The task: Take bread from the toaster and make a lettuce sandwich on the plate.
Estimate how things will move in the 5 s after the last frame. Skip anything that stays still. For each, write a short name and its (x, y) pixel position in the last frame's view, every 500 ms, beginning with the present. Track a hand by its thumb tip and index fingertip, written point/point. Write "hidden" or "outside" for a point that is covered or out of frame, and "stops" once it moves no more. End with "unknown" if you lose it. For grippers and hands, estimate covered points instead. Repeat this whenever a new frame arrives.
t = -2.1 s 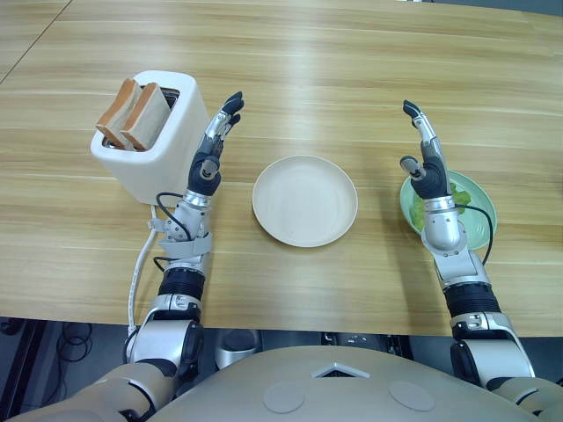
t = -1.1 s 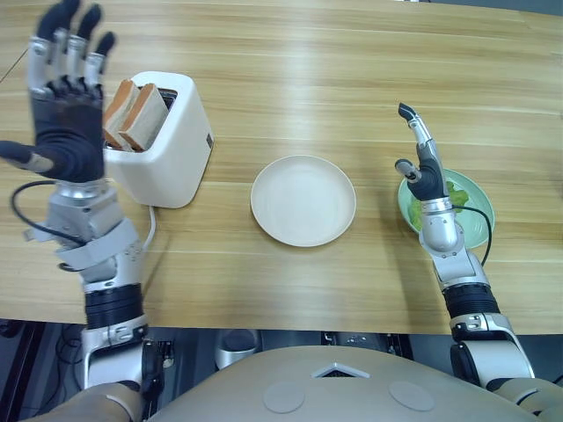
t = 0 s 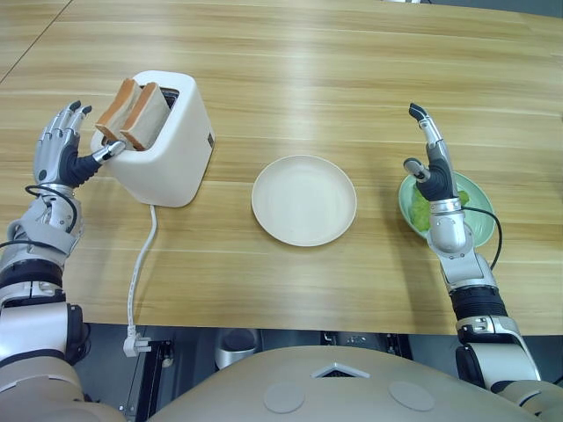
white bread slice: (124, 119) (125, 114) (116, 108) (100, 99) (112, 99) (166, 110) (225, 129) (289, 174) (300, 185) (304, 188) (306, 198)
green lettuce leaf: (436, 200) (436, 200) (436, 200) (436, 200) (436, 200) (436, 200) (436, 200) (438, 198) (453, 200) (465, 208) (475, 210)
green plate: (446, 207) (446, 207) (446, 207) (446, 207) (446, 207) (446, 207) (446, 207) (452, 206) (469, 208) (481, 213) (481, 214)
left robot hand: (124, 144)/(79, 102) (128, 138)/(98, 106) (109, 121)/(85, 101) (75, 98)/(52, 88) (75, 84)/(55, 80) (129, 84)/(112, 79) (192, 95)/(179, 90) (277, 148)/(270, 145) (288, 159)/(285, 153) (288, 159)/(292, 149) (277, 162)/(288, 145)
right robot hand: (406, 163)/(410, 105) (404, 163)/(407, 107) (403, 164)/(406, 108) (404, 164)/(406, 108) (413, 172)/(420, 119) (435, 191)/(455, 146) (445, 209)/(474, 170) (416, 212)/(440, 183) (436, 202)/(449, 187) (459, 198)/(464, 189) (481, 218)/(500, 195)

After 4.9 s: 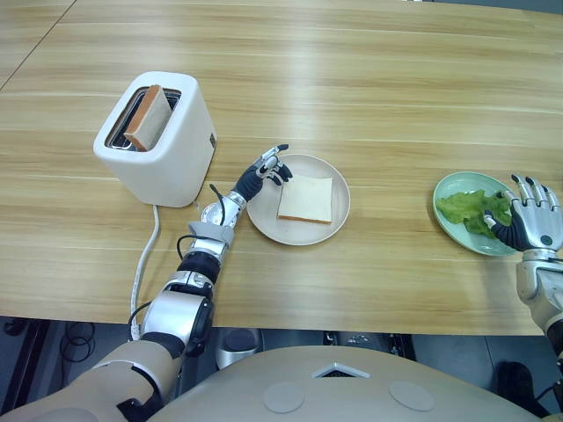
white bread slice: (306, 198) (306, 198) (306, 198) (306, 198) (306, 198) (304, 197) (301, 196) (300, 196) (301, 198) (299, 206) (298, 213)
white bread slice: (149, 121) (149, 121) (149, 121) (149, 121) (149, 121) (147, 121) (142, 121) (142, 121) (143, 121) (140, 116) (136, 112)
green lettuce leaf: (475, 210) (476, 210) (484, 208) (485, 213) (469, 188) (419, 163) (324, 155) (289, 177) (290, 190) (291, 192) (293, 195)
green plate: (481, 214) (481, 214) (493, 206) (495, 207) (495, 207) (493, 206) (487, 202) stops
left robot hand: (277, 162)/(289, 146) (276, 162)/(287, 143) (276, 159)/(288, 141) (275, 159)/(287, 141) (236, 152)/(264, 105) (114, 149)/(156, 22) (102, 123)/(59, 45) (152, 156)/(116, 110) (154, 153)/(117, 109) (143, 139)/(113, 106) (132, 125)/(110, 103)
right robot hand: (486, 215)/(500, 193) (464, 231)/(500, 203) (472, 222)/(491, 205) (486, 221)/(493, 206) (473, 191)/(480, 175) (423, 164)/(428, 147) (332, 158)/(331, 139) (297, 180)/(293, 163) (300, 202)/(295, 180) (302, 204)/(304, 168) (304, 207)/(312, 156)

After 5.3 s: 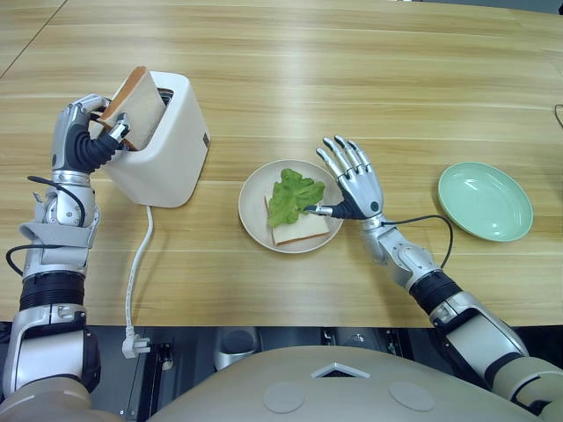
white bread slice: (135, 110) (137, 92) (139, 73) (215, 115) (284, 175) (300, 199) (300, 207) (295, 211) (292, 213) (295, 213) (298, 212)
left robot hand: (125, 117)/(107, 102) (112, 95)/(95, 81) (99, 73)/(82, 60) (181, 105)/(170, 92) (262, 157)/(255, 146) (284, 180)/(278, 170) (286, 186)/(281, 176) (277, 175)/(276, 161) (257, 145)/(259, 116) (239, 133)/(248, 104) (248, 206)/(265, 199)
right robot hand: (305, 208)/(317, 149) (324, 200)/(341, 142) (342, 192)/(365, 135) (370, 185)/(401, 124) (342, 219)/(363, 149) (302, 259)/(304, 191) (291, 270)/(286, 212) (289, 271)/(283, 219) (289, 273)/(282, 221) (310, 266)/(298, 200) (332, 270)/(316, 212)

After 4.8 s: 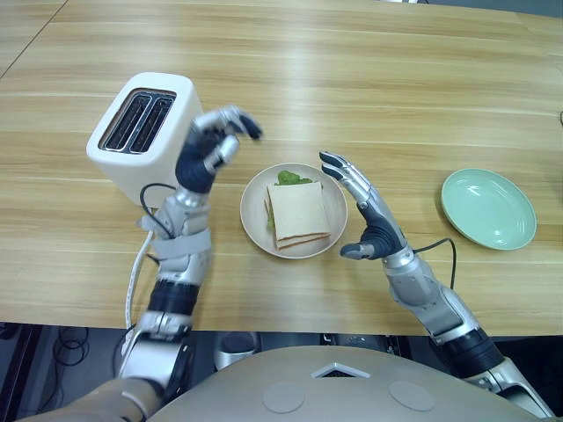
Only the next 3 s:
white bread slice: (297, 220) (297, 220) (297, 200) (297, 180) (298, 165) stops
white bread slice: (298, 212) (298, 212) (298, 192) (297, 173) (298, 158) stops
green lettuce leaf: (292, 199) (292, 199) (292, 181) (293, 164) (294, 151) stops
beige plate: (294, 210) (294, 210) (293, 191) (293, 172) (294, 158) stops
left robot hand: (236, 140)/(259, 134) (267, 304)/(274, 295) (265, 266)/(270, 255) (262, 228)/(266, 215) (241, 187)/(253, 162) (205, 161)/(237, 111) (199, 165)/(234, 99)
right robot hand: (341, 252)/(322, 167) (318, 296)/(306, 280) (314, 264)/(306, 248) (310, 233)/(307, 217) (322, 199)/(324, 180) (361, 177)/(366, 139) (387, 178)/(389, 118)

